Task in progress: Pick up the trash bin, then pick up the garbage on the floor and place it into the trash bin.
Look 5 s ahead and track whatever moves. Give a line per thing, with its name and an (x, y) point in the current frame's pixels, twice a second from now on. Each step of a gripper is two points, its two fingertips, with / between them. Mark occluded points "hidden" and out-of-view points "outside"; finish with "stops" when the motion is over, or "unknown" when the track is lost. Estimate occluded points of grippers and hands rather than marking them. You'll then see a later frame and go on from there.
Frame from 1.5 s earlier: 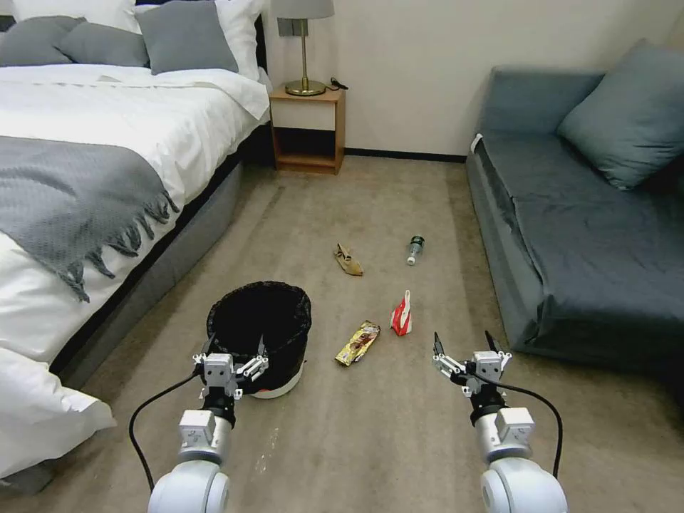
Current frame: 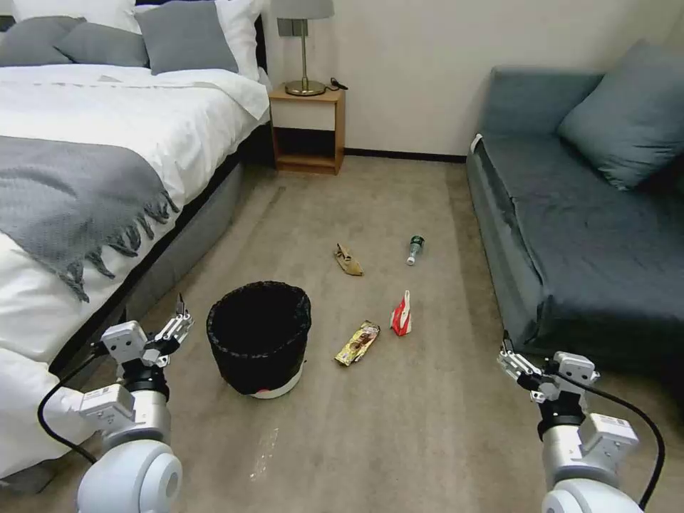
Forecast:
trash bin with black liner: (260, 338) (260, 338) (260, 338) (260, 338) (260, 338) (259, 338) (258, 338) (256, 338) (249, 339) (221, 339) (193, 340)
robot's left gripper: (127, 316)/(182, 299) (127, 315)/(179, 301) (125, 309)/(171, 295) (151, 297)/(189, 282) (175, 313)/(209, 299) (196, 327)/(227, 312) (201, 336)/(227, 322) (211, 336)/(218, 332) (207, 335)/(209, 334) (190, 314)/(193, 313) (136, 328)/(140, 327)
robot's right gripper: (569, 351)/(508, 338) (554, 353)/(496, 341) (559, 353)/(500, 341) (568, 356)/(508, 343) (574, 355)/(513, 341) (568, 357)/(507, 344) (567, 359)/(506, 346) (568, 360)/(506, 347) (564, 362)/(503, 349) (554, 362)/(495, 348) (543, 360)/(487, 346)

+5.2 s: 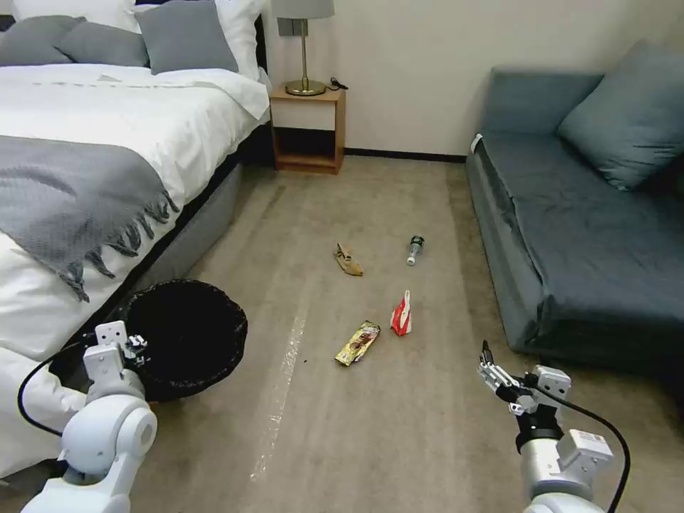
trash bin with black liner: (182, 340) (183, 339) (185, 340) (189, 338) (191, 338) (192, 338) (195, 341) (197, 341) (203, 331) stops
yellow snack wrapper: (358, 343) (358, 345) (359, 353) (360, 369) (361, 387) (361, 405) (362, 427) (363, 451) (363, 459) stops
red and white paper bag: (402, 315) (402, 317) (404, 323) (406, 338) (409, 354) (411, 370) (415, 388) (417, 408) (419, 415) stops
crumpled brown paper: (348, 261) (348, 262) (349, 266) (349, 277) (349, 287) (349, 297) (349, 310) (349, 322) stops
robot's left gripper: (124, 333)/(128, 332) (120, 333)/(124, 332) (126, 333)/(130, 332) (130, 331)/(134, 330) (132, 331)/(136, 330) (133, 331)/(137, 331) (134, 334)/(138, 334) (138, 335)/(141, 334) (148, 321)/(151, 320) stops
robot's right gripper: (542, 360)/(486, 347) (538, 361)/(483, 348) (537, 361)/(482, 348) (534, 361)/(480, 348) (531, 361)/(477, 348) (532, 363)/(478, 351) (532, 366)/(478, 354) (519, 367)/(467, 357) (478, 354)/(432, 358) (430, 381)/(394, 396) (404, 427)/(372, 449)

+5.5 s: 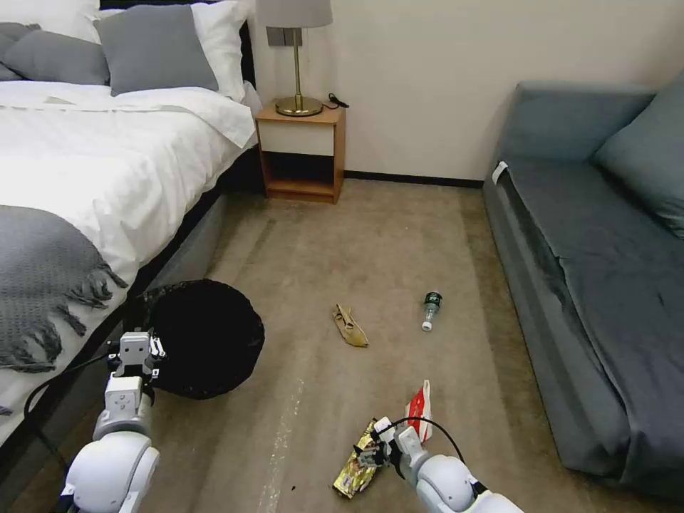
trash bin with black liner: (200, 339) (206, 340) (207, 339) (208, 338) (210, 338) (211, 342) (219, 345) (230, 346) (240, 348) (245, 350) (246, 350)
yellow snack wrapper: (363, 459) (363, 459) (363, 457) (368, 450) (374, 440) (380, 412) (364, 370) (329, 328) (295, 299) (279, 314) (270, 326)
robot's left gripper: (146, 324)/(149, 323) (152, 325)/(155, 325) (151, 324)/(155, 324) (152, 321)/(156, 321) (154, 322)/(157, 322) (157, 325)/(160, 325) (166, 330)/(170, 330) (174, 331)/(177, 331) (190, 335)/(193, 335) (192, 337)/(195, 337) (196, 336)/(200, 336)
robot's right gripper: (386, 427)/(356, 448) (399, 425)/(369, 447) (396, 432)/(369, 453) (387, 437)/(375, 448) (385, 438)/(385, 438) (396, 407)/(396, 407) (384, 348)/(384, 348) (344, 306)/(344, 306) (284, 301)/(284, 301) (267, 309)/(267, 309) (271, 321)/(271, 321)

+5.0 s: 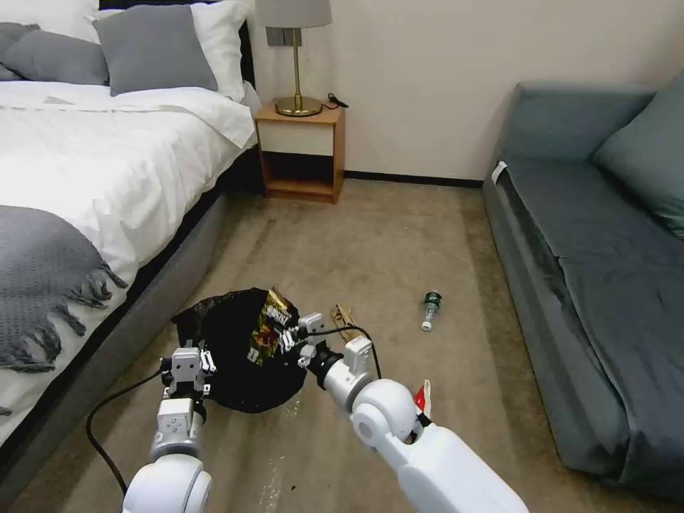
trash bin with black liner: (246, 350) (244, 352) (242, 355) (242, 357) (242, 358) (242, 358) (242, 359) (245, 363) stops
yellow snack wrapper: (270, 326) (265, 347) (259, 362) (258, 364) (257, 366) (256, 366) (257, 366) (259, 371) (261, 375) stops
red and white paper bag: (419, 415) (419, 415) (419, 415) (419, 415) (419, 415) (420, 415) (423, 416) (427, 406) (427, 391) (401, 360) (345, 333)
robot's left gripper: (196, 336)/(200, 336) (199, 339)/(202, 339) (193, 340)/(197, 340) (191, 342)/(194, 342) (192, 343)/(195, 343) (191, 344)/(194, 344) (192, 345)/(196, 345) (193, 349)/(196, 348) stops
robot's right gripper: (271, 321)/(271, 321) (278, 356)/(270, 360) (304, 333)/(275, 345) (406, 336)/(372, 342) (448, 382)/(412, 384) (444, 406)/(413, 406) (435, 409)/(423, 409) (433, 410)/(432, 410) (432, 378)/(431, 378) (407, 341)/(406, 341) (349, 313)/(348, 313)

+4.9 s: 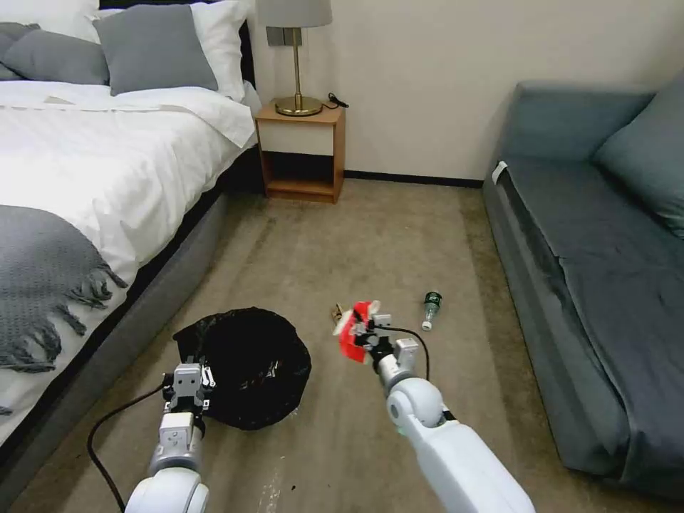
red and white paper bag: (356, 331) (301, 341) (270, 360) (266, 370) (243, 382) (229, 381) (225, 379) stops
crumpled brown paper: (349, 327) (349, 327) (349, 327) (349, 327) (349, 327) (349, 327) (349, 327) (349, 327) (349, 327) (350, 332) (350, 346)
robot's right gripper: (366, 315)/(365, 315) (299, 317)/(298, 317) (268, 340)/(267, 340) (261, 354)/(260, 354) (273, 351)/(251, 360) (326, 331)/(289, 343) (386, 330)/(351, 335) (437, 347)/(403, 347) stops

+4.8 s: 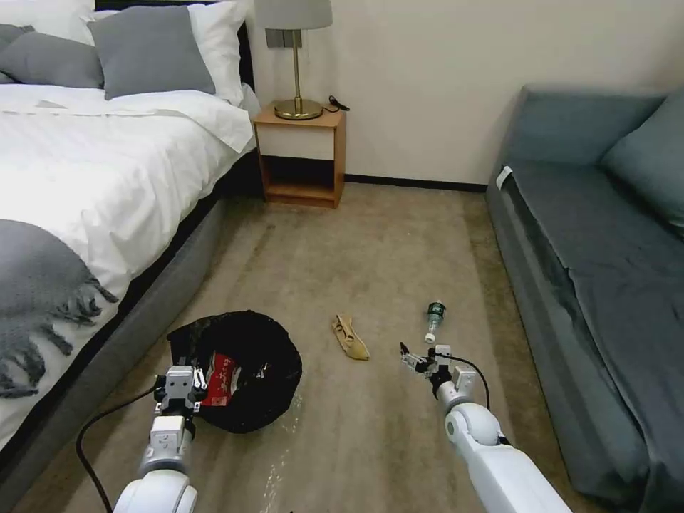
trash bin with black liner: (238, 371) (240, 369) (241, 368) (241, 368) (242, 367) (235, 365) (222, 360) (212, 357) (205, 356) (205, 357) (211, 358)
yellow snack wrapper: (248, 377) (250, 375) (251, 375) (252, 374) (252, 373) (246, 370) (234, 366) (223, 362) (216, 361) (216, 361) (221, 363)
red and white paper bag: (220, 380) (222, 378) (223, 378) (224, 377) (224, 377) (219, 374) (205, 369) (194, 367) (187, 365) (187, 365) (192, 367)
crumpled brown paper: (351, 339) (349, 357) (351, 382) (353, 408) (354, 436) (355, 453) stops
robot's left gripper: (190, 353)/(194, 353) (193, 350)/(196, 350) (194, 350)/(197, 350) (195, 351)/(198, 351) (196, 350)/(199, 350) (187, 347)/(190, 347) (172, 342)/(175, 342) (160, 340)/(163, 340) (154, 336)/(158, 337) (160, 337)/(163, 337) (163, 337)/(166, 337)
robot's right gripper: (434, 347)/(402, 345) (434, 347)/(401, 345) (435, 351)/(403, 350) (437, 353)/(404, 352) (436, 354)/(403, 354) (420, 361)/(387, 367) (394, 408)/(361, 426) (376, 413)/(344, 433) (363, 437)/(332, 468) (361, 443)/(334, 472) (360, 442)/(348, 454)

